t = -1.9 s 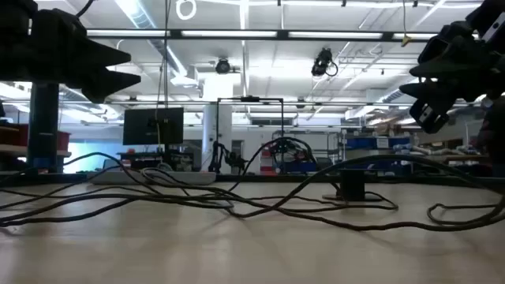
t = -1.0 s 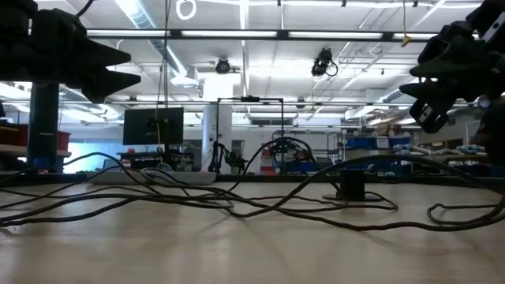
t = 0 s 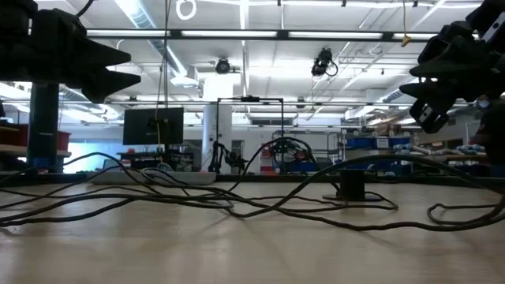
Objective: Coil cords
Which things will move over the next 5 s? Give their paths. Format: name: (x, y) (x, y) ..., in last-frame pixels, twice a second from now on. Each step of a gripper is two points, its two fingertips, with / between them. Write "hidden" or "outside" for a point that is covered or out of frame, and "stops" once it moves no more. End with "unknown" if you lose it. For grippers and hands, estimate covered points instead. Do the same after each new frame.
robot's left gripper: (141, 80)/(131, 59) (141, 79)/(131, 59) (141, 80)/(131, 59) (141, 80)/(131, 59) (141, 79)/(131, 59) (141, 79)/(131, 59) (141, 79)/(131, 59) (141, 79)/(131, 58) (141, 79)/(131, 58) (140, 52)/(127, 22) (135, 39)/(123, 3)

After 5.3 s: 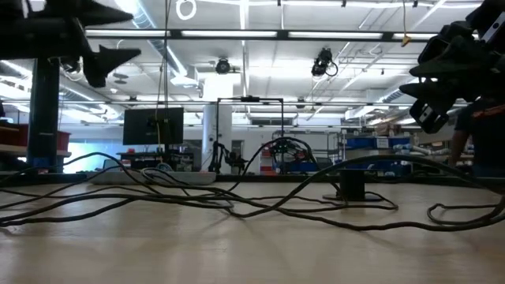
black cable spool: (353, 185) (353, 185) (353, 185) (353, 185) (353, 185) (353, 185) (361, 184) (372, 181) (330, 141) (289, 100) (234, 69)
robot's left gripper: (144, 54)/(137, 22) (188, 95)/(193, 71) (254, 141)/(265, 116) (308, 162)/(321, 131) (305, 175)/(322, 145) (322, 188)/(339, 165) (339, 178)/(354, 158) (355, 160)/(356, 159) (361, 123)/(361, 123) (279, 81)/(279, 81) (212, 50)/(212, 50)

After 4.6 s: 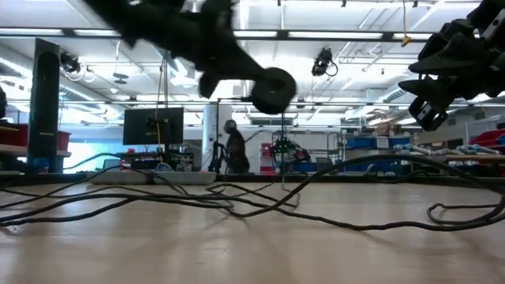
black cable spool: (274, 91) (224, 63) (241, 77) (243, 80) (245, 83) (245, 83) (247, 80) (258, 69) (267, 61) (272, 52) (276, 45)
robot's left gripper: (262, 72)/(262, 72) (211, 47)/(211, 47) (229, 62)/(229, 62) (233, 70)/(233, 70) (235, 68)/(235, 68) (235, 68)/(235, 68) (235, 69)/(235, 69) (248, 41)/(248, 41) (254, 46)/(254, 46) (257, 38)/(257, 38) (263, 29)/(263, 28)
robot's right gripper: (409, 70)/(400, 85) (408, 68)/(399, 83) (408, 68)/(399, 83) (408, 68)/(399, 83) (395, 58)/(388, 73) (381, 71)/(378, 80) (351, 89)/(350, 89) (300, 68)/(300, 72) (293, 55)/(292, 64) (290, 51)/(289, 57) (288, 45)/(288, 46)

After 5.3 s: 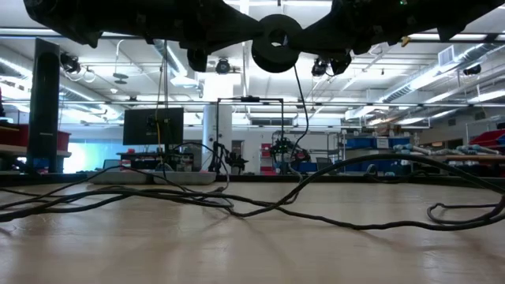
black cable spool: (277, 43) (278, 48) (282, 48) (287, 43) (293, 40) (302, 41) (298, 43) (276, 60) (254, 78) (235, 84) (217, 72)
robot's left gripper: (263, 29)/(263, 27) (262, 32)/(264, 22) (262, 19)/(262, 6) (255, 49)/(255, 37) (274, 50)/(275, 37) (287, 48)/(288, 39) (287, 46)/(287, 46) (253, 88)/(253, 88) (230, 81)/(230, 81) (229, 80)/(229, 80) (207, 77)/(207, 77)
robot's right gripper: (289, 44)/(289, 45) (290, 50)/(290, 50) (299, 48)/(299, 49) (306, 41)/(306, 41) (309, 37)/(309, 37) (313, 40)/(313, 41) (313, 40)/(311, 43) (308, 59)/(306, 69) (310, 68)/(308, 77) (310, 68)/(309, 78) (347, 94)/(344, 105)

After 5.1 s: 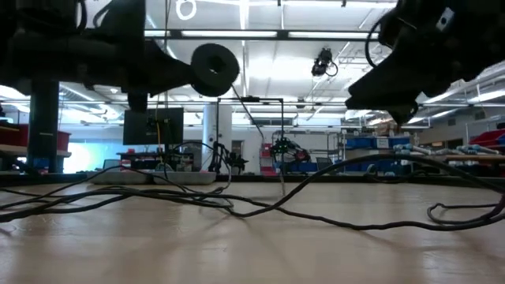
black cable spool: (214, 70) (226, 54) (227, 54) (229, 62) (235, 62) (246, 65) (246, 59) (240, 59) (235, 65) (239, 67) (243, 68)
black cord: (232, 197) (226, 196) (225, 194) (225, 194) (225, 194) (225, 194) (225, 192) (224, 191) (223, 190) (221, 187) (220, 182)
robot's left gripper: (200, 72)/(200, 72) (215, 56)/(215, 56) (215, 57)/(215, 57) (217, 65)/(217, 65) (221, 69)/(221, 69) (239, 69)/(239, 69) (237, 60)/(237, 59) (228, 59)/(228, 59) (223, 64)/(223, 64) (228, 66)/(228, 66) (229, 71)/(229, 71)
robot's right gripper: (348, 97)/(346, 107) (288, 133)/(292, 137) (271, 129)/(272, 126) (265, 113)/(264, 108) (266, 120)/(260, 108) (256, 135)/(252, 124) (267, 126)/(267, 122) (259, 132)/(260, 129) (254, 121)/(255, 118) (225, 95)/(225, 95) (217, 22)/(217, 22)

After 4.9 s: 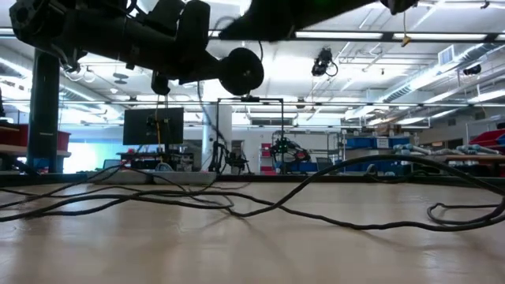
black cable spool: (241, 71) (250, 58) (259, 56) (260, 63) (259, 58) (258, 52) (243, 47) (237, 45) (236, 59) stops
black cord: (220, 183) (219, 177) (217, 173) (217, 174) (221, 174) (224, 174) (227, 177) (231, 180) (233, 183) stops
robot's left gripper: (229, 71)/(229, 71) (237, 59)/(237, 59) (246, 57)/(246, 57) (245, 65)/(245, 65) (246, 63)/(246, 63) (244, 55)/(244, 55) (230, 45)/(230, 45) (227, 45)/(227, 45) (221, 69)/(221, 69) (225, 56)/(225, 56) (232, 48)/(232, 48)
robot's right gripper: (220, 33)/(220, 33) outside outside (223, 1)/(223, 1) (247, 6)/(247, 6) outside outside (254, 7)/(254, 7) (263, 21)/(263, 21) (286, 50)/(286, 50) (283, 74)/(281, 74)

